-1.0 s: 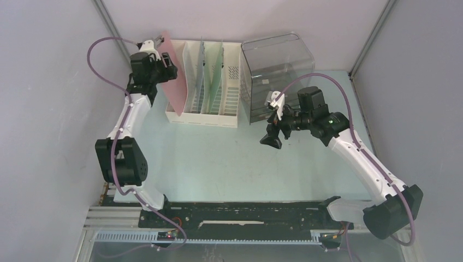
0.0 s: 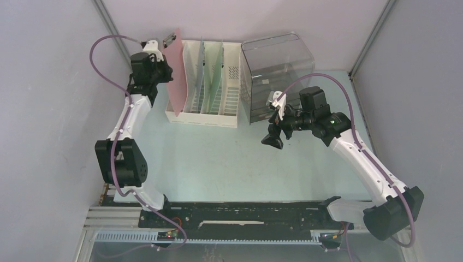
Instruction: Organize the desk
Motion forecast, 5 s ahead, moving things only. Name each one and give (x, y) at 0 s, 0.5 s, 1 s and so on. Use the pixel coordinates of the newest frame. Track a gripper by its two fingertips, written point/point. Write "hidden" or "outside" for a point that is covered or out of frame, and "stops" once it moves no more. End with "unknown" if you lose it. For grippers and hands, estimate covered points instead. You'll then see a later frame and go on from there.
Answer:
robot's left gripper: (173, 69)/(173, 69) (174, 68)/(174, 68) (174, 67)/(174, 67) (174, 67)/(174, 67) (172, 72)/(179, 72) (151, 65)/(173, 64) (157, 82)/(175, 77) (162, 104)/(180, 102) (159, 108)/(178, 115) (153, 114)/(174, 122) (155, 116)/(176, 123)
robot's right gripper: (262, 141)/(269, 122) (263, 140)/(270, 121) (263, 141)/(270, 122) (264, 141)/(270, 122) (264, 141)/(271, 122) (267, 138)/(274, 119) (293, 123)/(307, 105) (308, 115)/(327, 104) (316, 114)/(338, 103) (316, 118)/(338, 105) (313, 121)/(335, 107)

